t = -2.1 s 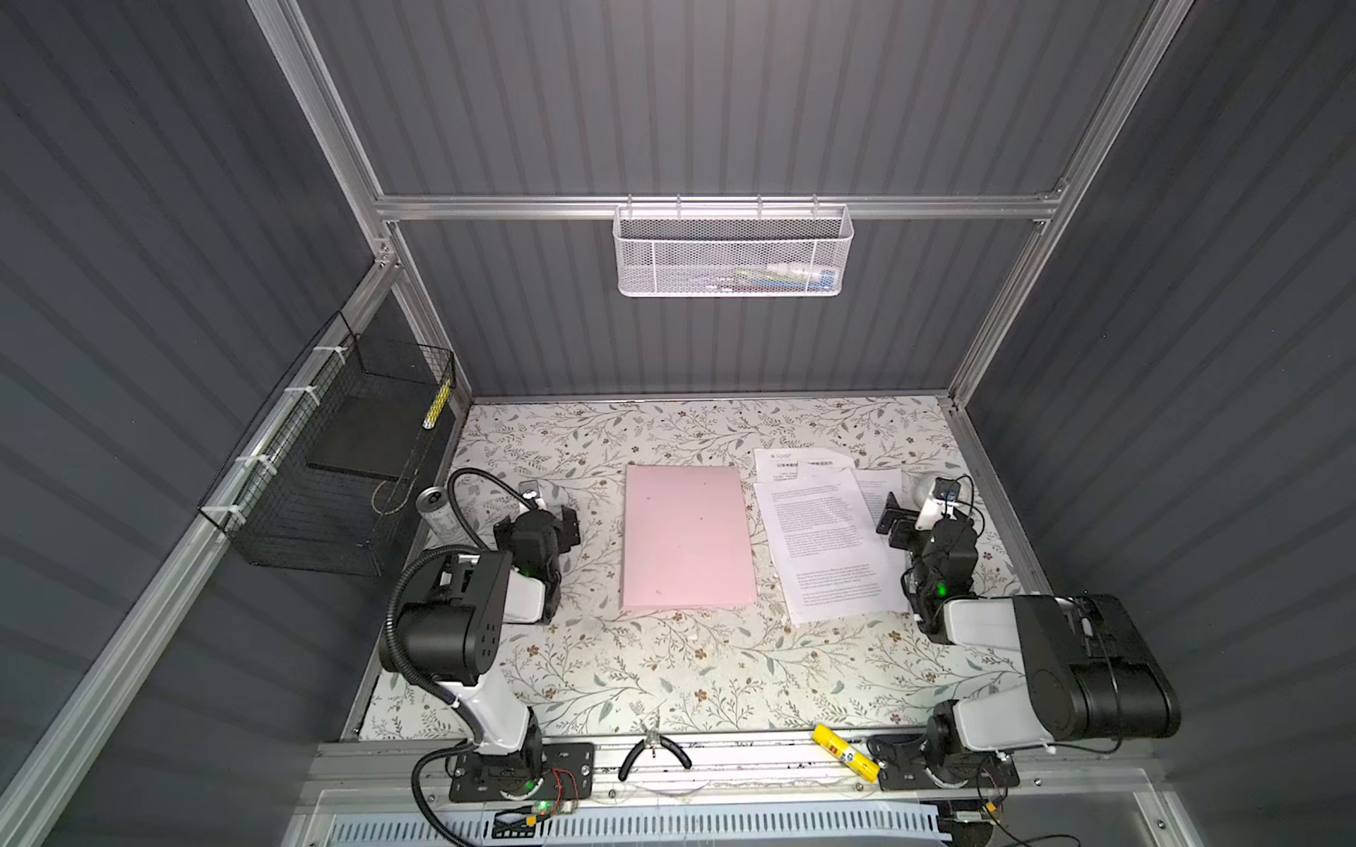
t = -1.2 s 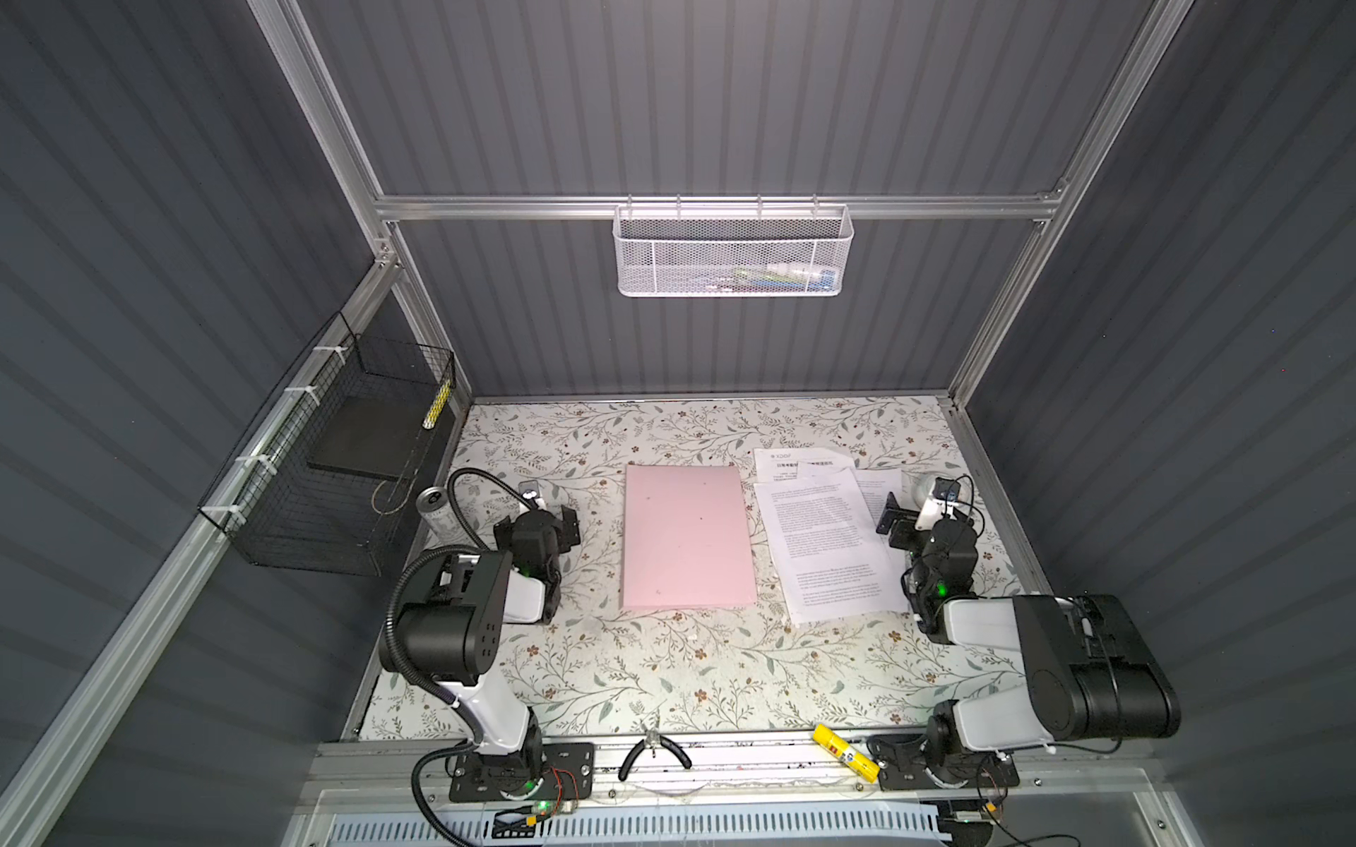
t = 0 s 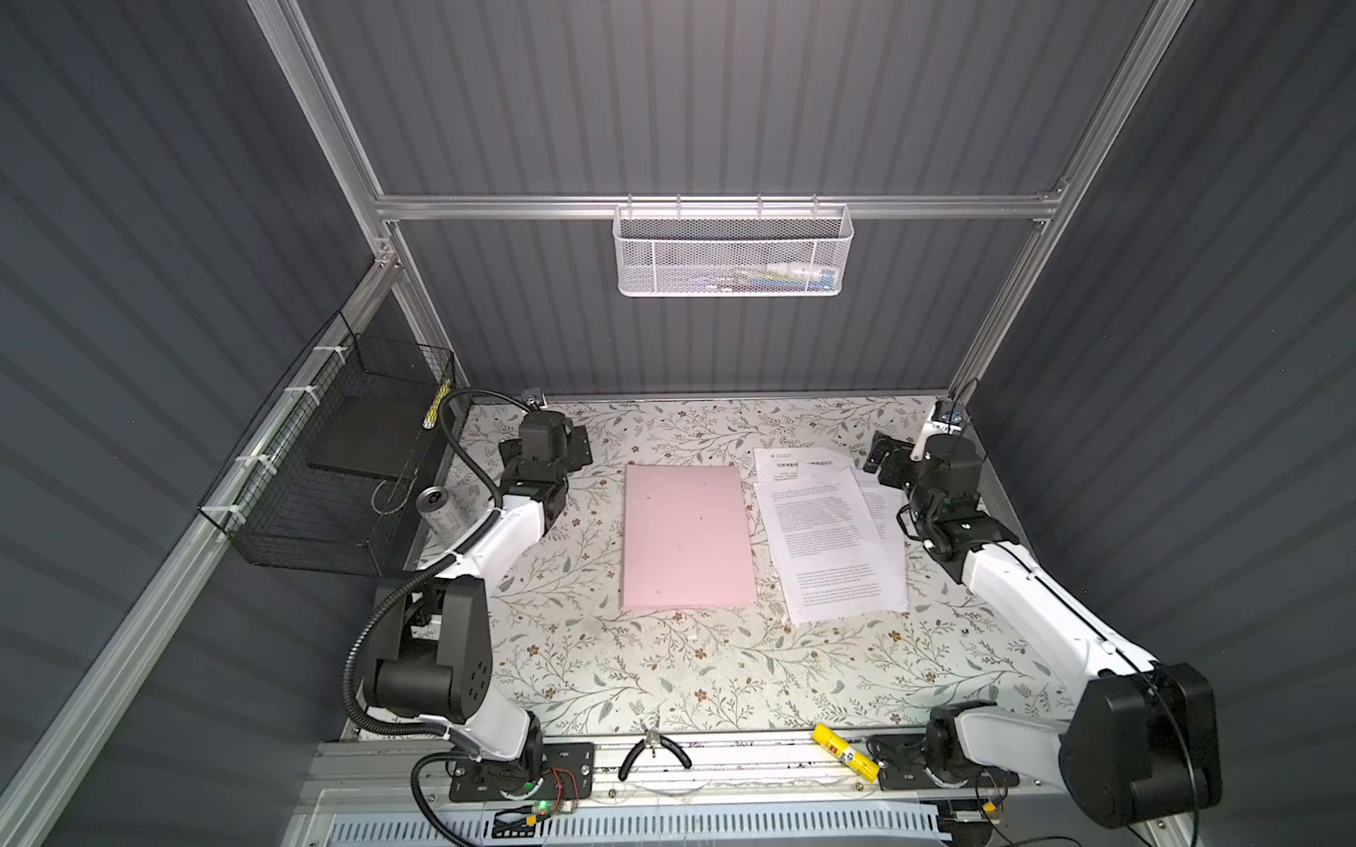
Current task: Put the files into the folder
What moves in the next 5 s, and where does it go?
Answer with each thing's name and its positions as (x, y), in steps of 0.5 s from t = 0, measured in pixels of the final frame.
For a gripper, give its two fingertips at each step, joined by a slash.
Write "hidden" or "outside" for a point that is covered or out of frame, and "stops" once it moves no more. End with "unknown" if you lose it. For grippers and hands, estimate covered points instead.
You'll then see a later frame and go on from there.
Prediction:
robot's left gripper: (522, 444)/(574, 434) (587, 499)/(630, 487) (606, 526)/(647, 513) (614, 527)/(652, 514) (618, 527)/(656, 514) (623, 528)/(661, 515) (618, 523)/(661, 517) (645, 539)/(697, 559) (671, 569)/(720, 602) (682, 575)/(728, 609) (704, 578)/(708, 581)
robot's right gripper: (876, 436)/(930, 449) (778, 484)/(812, 495) (742, 515)/(760, 524) (736, 523)/(753, 533) (730, 521)/(744, 532) (726, 508)/(738, 518) (725, 508)/(729, 512) (728, 507)/(728, 507) stops

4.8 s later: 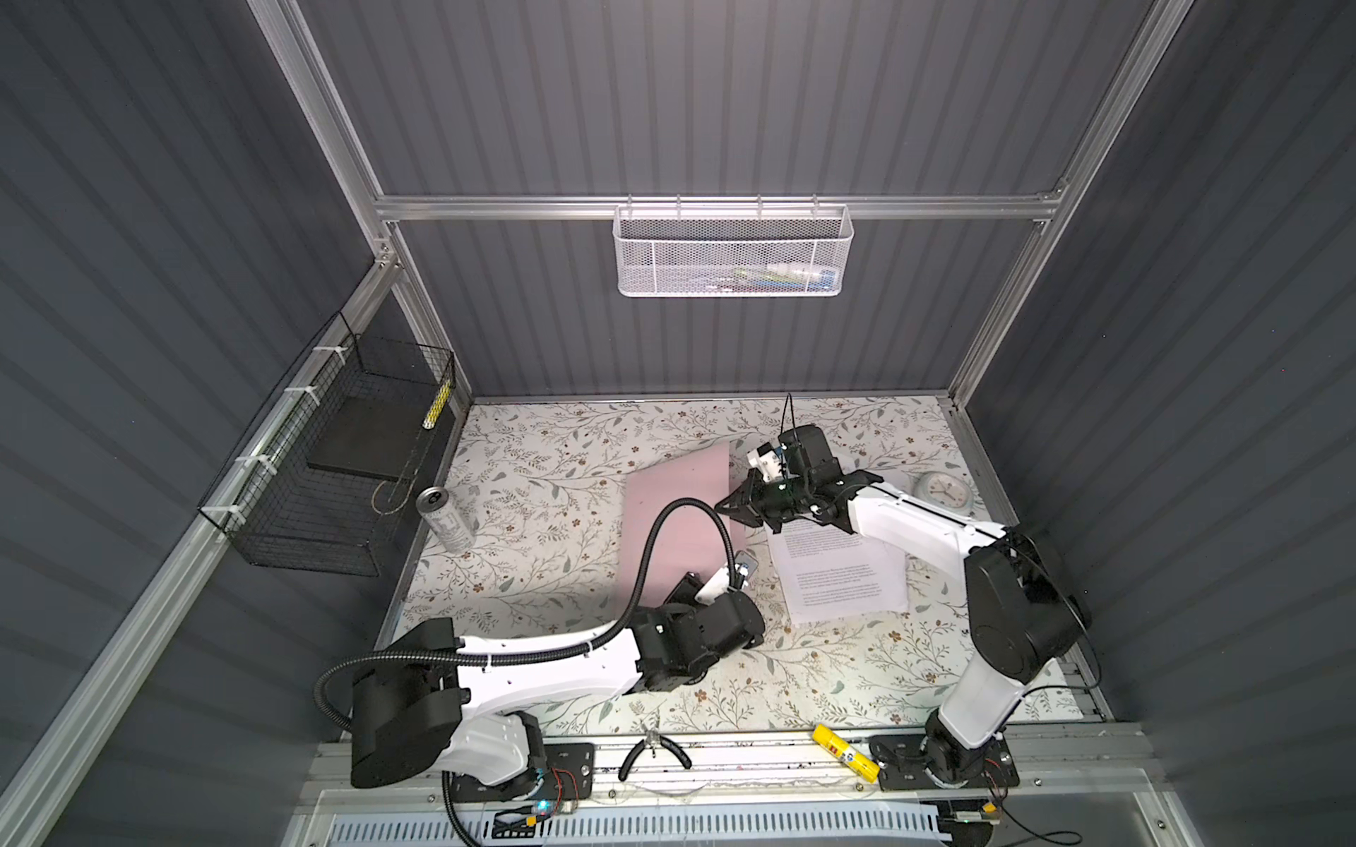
pink folder: (684, 534) (688, 527) (695, 525) (703, 526) (707, 531) (706, 534) (692, 534) (674, 534) (670, 534) (662, 534) (652, 535)
robot's left gripper: (696, 576)/(725, 598) (701, 567)/(702, 568) (690, 548)/(692, 549) (684, 546)/(685, 546) (669, 540)/(670, 540) (657, 544)/(658, 544) (616, 564)/(619, 563) (552, 588)/(589, 570) (582, 535)/(633, 524) (592, 526)/(636, 515) (590, 544)/(628, 529)
robot's right gripper: (716, 509)/(716, 510) (711, 489)/(717, 495) (734, 404)/(746, 424) (747, 463)/(753, 472) (708, 502)/(716, 509) (679, 483)/(687, 488) (656, 492)/(666, 495) (617, 509)/(629, 510) (607, 522)/(620, 522) (636, 545)/(649, 546) (690, 519)/(702, 522)

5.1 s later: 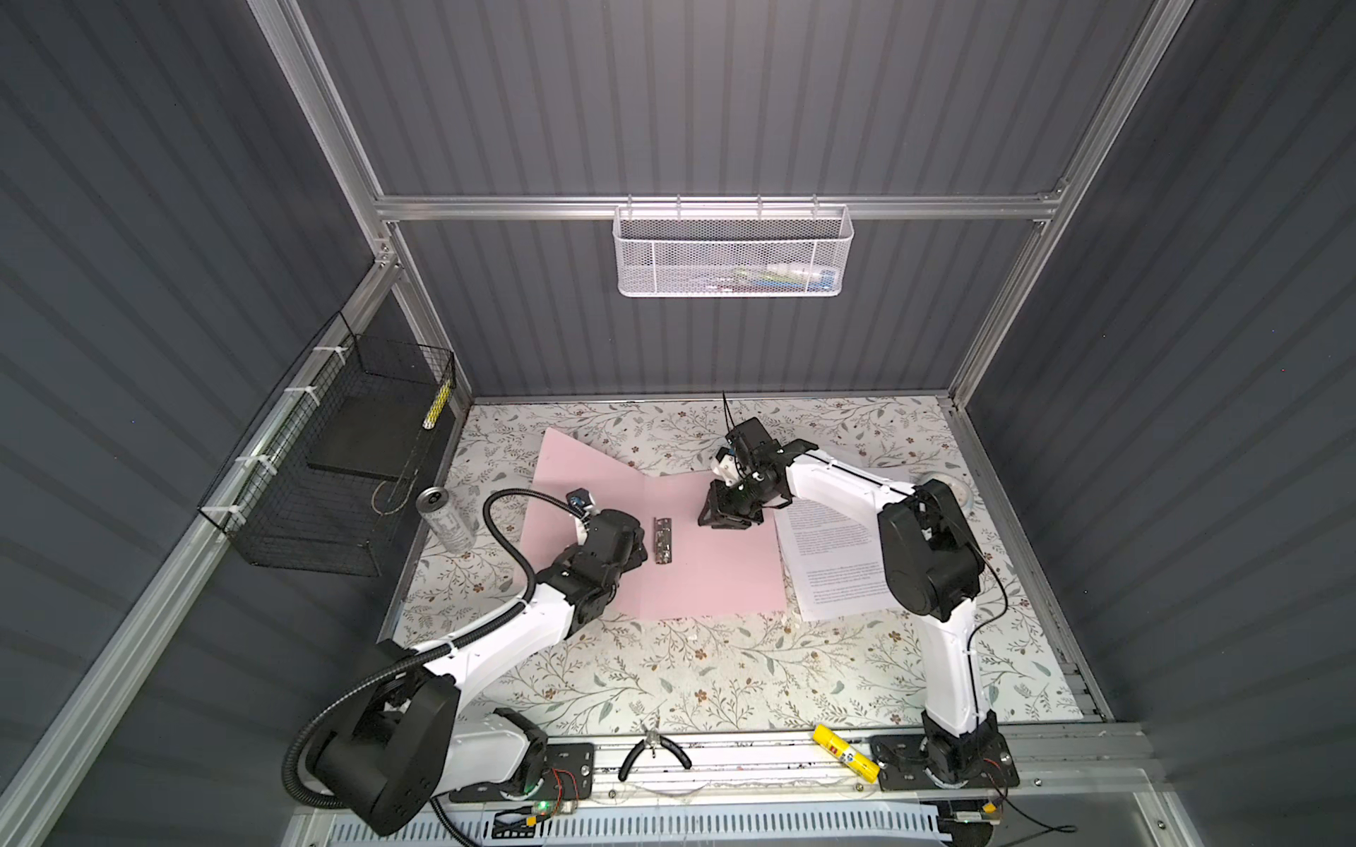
robot's left gripper: (592, 546)/(630, 530) (598, 565)/(631, 548) (603, 565)/(636, 547) (607, 542)/(640, 524) (599, 545)/(635, 528) (598, 562)/(630, 547) (600, 569)/(630, 555) (598, 580)/(627, 565) (599, 579)/(628, 563) stops
robot's right gripper: (697, 523)/(710, 526) (711, 529)/(724, 530) (716, 526)/(729, 528) (705, 521)/(716, 523) (666, 539)/(678, 541) (658, 557)/(665, 558) (656, 562)/(663, 563) (654, 563)/(660, 564) (655, 564)/(658, 565) stops

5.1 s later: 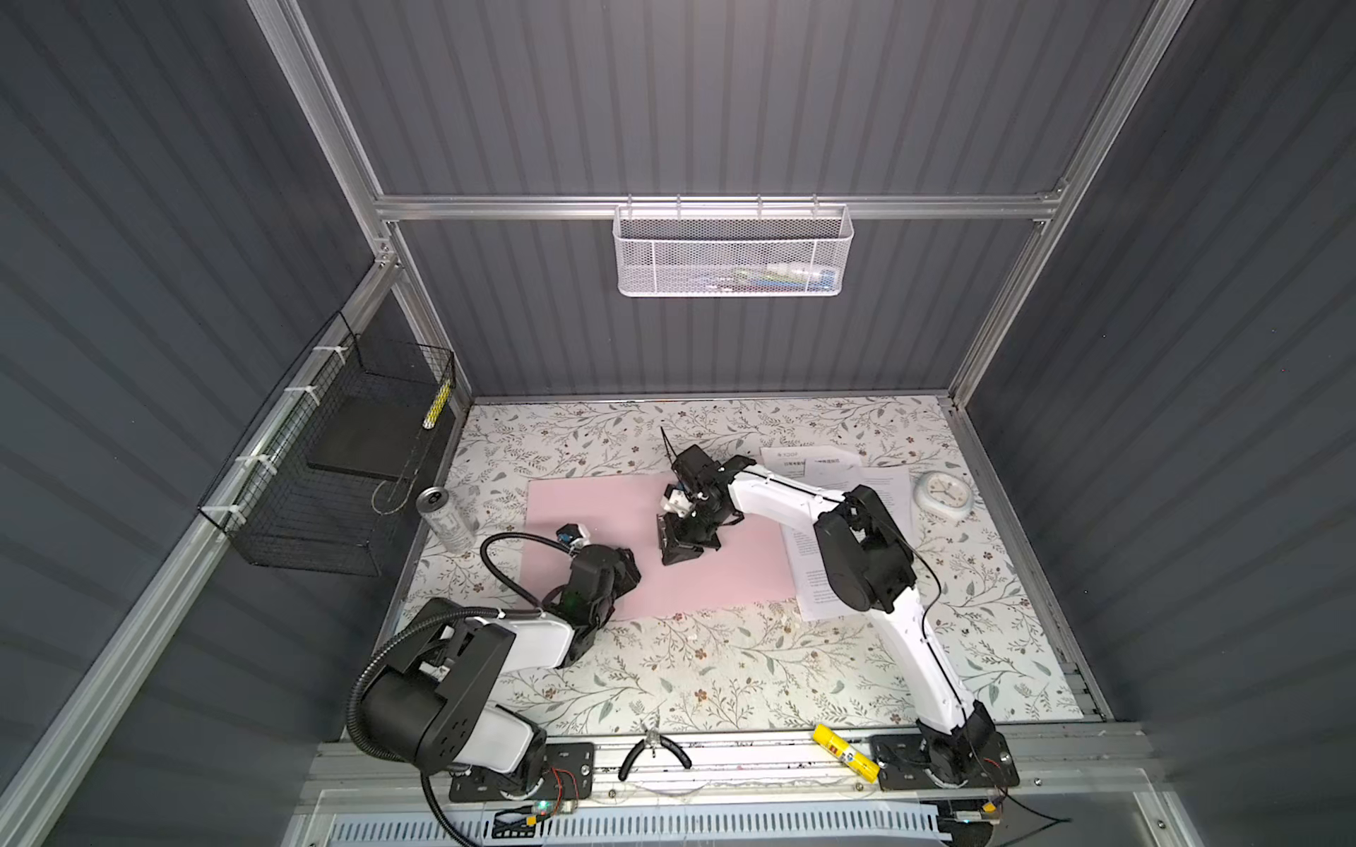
robot's left gripper: (605, 570)/(629, 555) (605, 569)/(628, 554) (607, 566)/(630, 551) (606, 566)/(629, 551) (605, 564)/(627, 549) (602, 572)/(629, 557) (610, 535)/(647, 522) (671, 502)/(708, 499) (712, 498)/(744, 496) (727, 506)/(756, 504) (734, 505)/(761, 503)
robot's right gripper: (667, 564)/(667, 564) (672, 559)/(672, 559) (671, 558)/(672, 558) (670, 560)/(671, 560) (660, 559)/(661, 559) (660, 537)/(677, 543) (736, 484)/(759, 489) (862, 483)/(895, 501) (867, 494)/(895, 512) (863, 492)/(888, 508) (857, 499)/(879, 516)

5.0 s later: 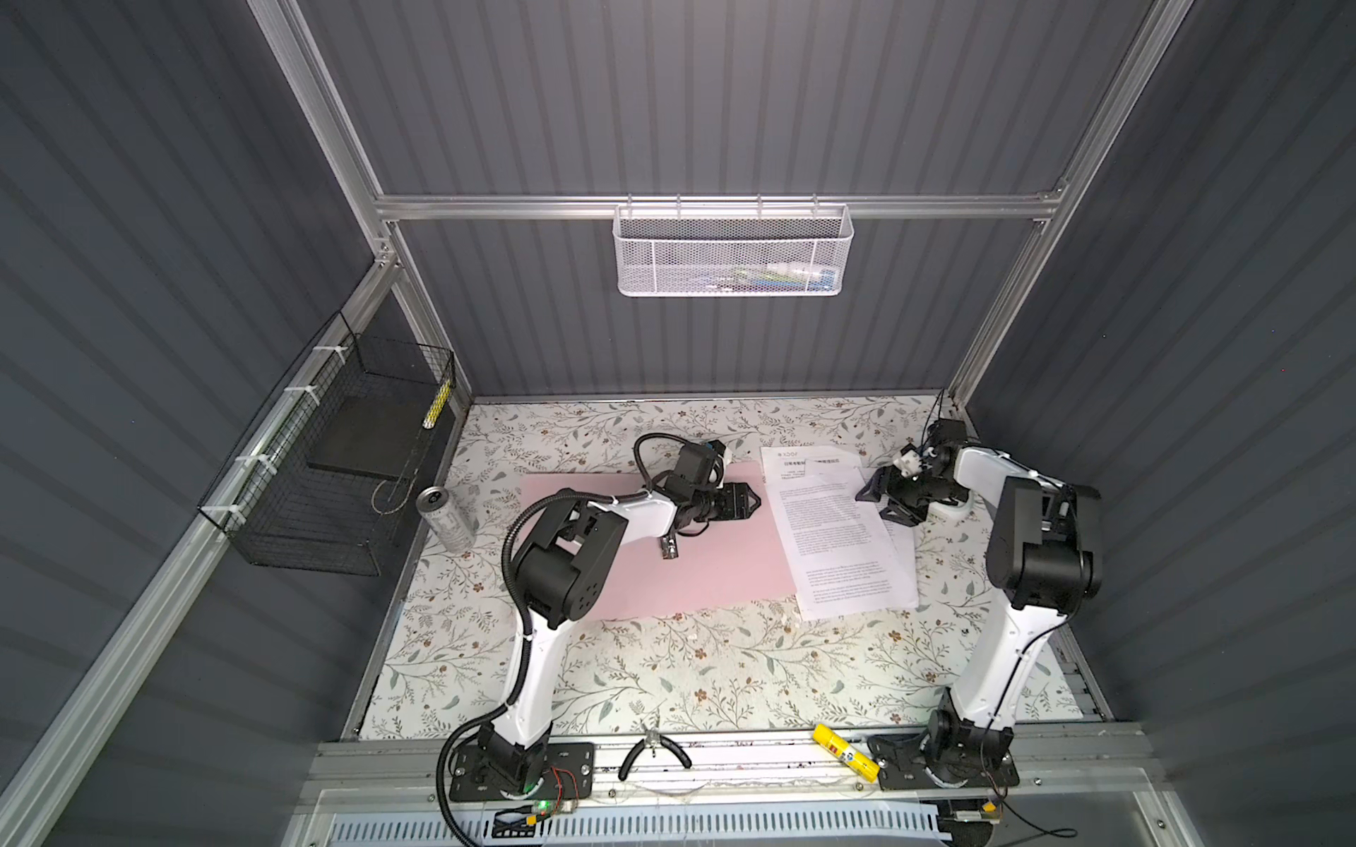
printed white paper sheet: (835, 542) (834, 542) (831, 542) (839, 517) (823, 466) (770, 430) (687, 463) (668, 495) (640, 513) (621, 518) (607, 527)
robot's left gripper: (734, 505)/(761, 503) (737, 505)/(763, 502) (737, 505)/(763, 502) (737, 486)/(764, 483) (705, 465)/(738, 462) (620, 483)/(656, 477) (598, 495)/(634, 487) (616, 496)/(648, 490) (621, 500)/(652, 493) stops
robot's right gripper: (857, 498)/(878, 516) (854, 509)/(872, 523) (859, 515)/(859, 516) (862, 490)/(862, 490) (867, 424)/(867, 425) (776, 399)/(776, 399) (709, 431)/(709, 431) (680, 460)/(680, 460) (661, 479)/(662, 479) (643, 479)/(643, 479) (626, 491)/(627, 491)

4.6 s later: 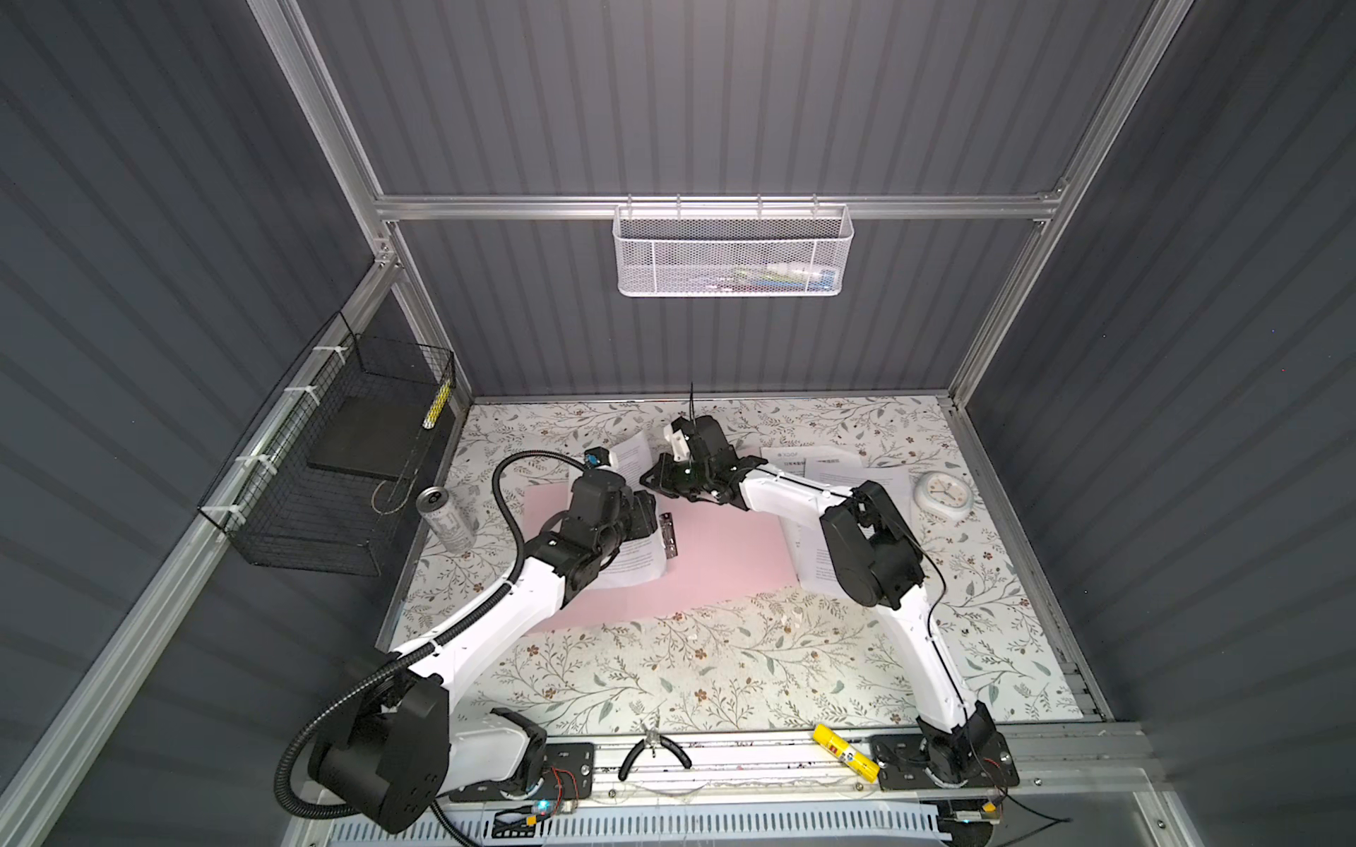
printed white paper sheet: (619, 519) (605, 529) (596, 536) (590, 541) (589, 543) (589, 544) (584, 548) (581, 552) stops
robot's right gripper: (639, 481)/(639, 482) (625, 492)/(626, 492) (620, 505)/(621, 506) (617, 507)/(618, 507) (613, 509)/(614, 509) (622, 517)/(623, 517) (617, 521)/(617, 522) (614, 524)/(614, 524) (610, 524)/(611, 524) (604, 520)/(613, 525) (633, 472)/(649, 485)

